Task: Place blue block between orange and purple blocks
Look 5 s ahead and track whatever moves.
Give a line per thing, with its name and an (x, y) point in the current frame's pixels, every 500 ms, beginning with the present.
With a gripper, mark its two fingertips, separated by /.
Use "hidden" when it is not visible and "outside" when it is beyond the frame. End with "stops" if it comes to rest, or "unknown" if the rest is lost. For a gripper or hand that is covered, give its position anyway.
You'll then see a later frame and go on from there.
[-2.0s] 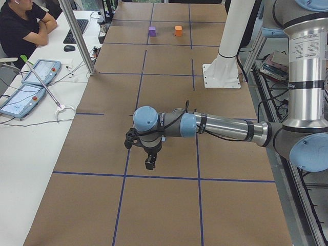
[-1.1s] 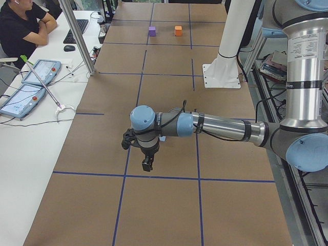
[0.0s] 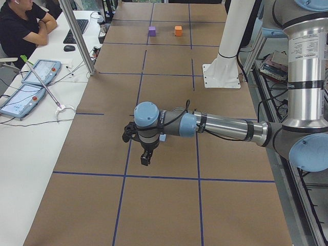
light blue block: (161, 134) (161, 134) (161, 134) (161, 134) (161, 135) (161, 114) (161, 84) (162, 78) (163, 73) stops
robot's left gripper: (148, 163)/(155, 146) (147, 145)/(152, 131) (156, 138)/(161, 125) (161, 137)/(164, 125) (158, 141)/(162, 130) (158, 125)/(159, 118) (160, 87)/(161, 80) (162, 76)/(163, 71) (162, 75)/(163, 70) (157, 71)/(158, 63) (148, 75)/(150, 66)
robot's right gripper: (171, 2)/outside (170, 3)/outside (170, 3)/outside (170, 4)/(168, 0) (170, 4)/(168, 0) (170, 4)/(168, 1) (169, 5)/(167, 2) (169, 7)/(167, 3) (167, 9)/(165, 5) (161, 18)/(160, 15) (161, 40)/(162, 35)

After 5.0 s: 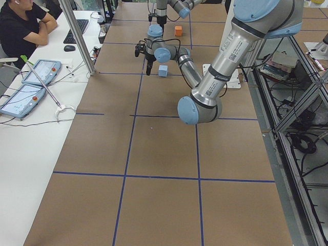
light blue block: (163, 71) (163, 71) (163, 71) hidden hidden hidden hidden (168, 30) stops
robot's left gripper: (148, 75)/(150, 66) (147, 85)/(150, 75) stops
robot's right gripper: (161, 40)/(162, 35) (161, 61)/(163, 56) (160, 69)/(162, 63) (160, 73)/(163, 66) (161, 73)/(163, 68) (162, 57)/(163, 54) (164, 38)/(164, 35) (166, 33)/(167, 30) (166, 35)/(166, 32) (165, 35)/(165, 31) (164, 34)/(165, 28)

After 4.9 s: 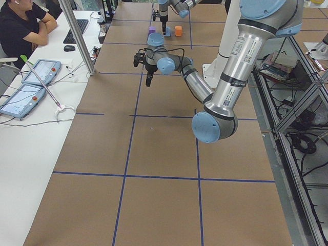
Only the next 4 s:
robot's left gripper: (148, 86)/(151, 76) (149, 93)/(151, 82) (147, 111)/(152, 100) (140, 135)/(149, 123) (143, 155)/(152, 139) (151, 160)/(157, 143) (158, 167)/(162, 149) stops
robot's right gripper: (165, 35)/(165, 30) (163, 27)/(164, 21) (162, 11)/(163, 7) (167, 5)/(166, 1) (171, 5)/(170, 2) (172, 5)/(172, 1) stops

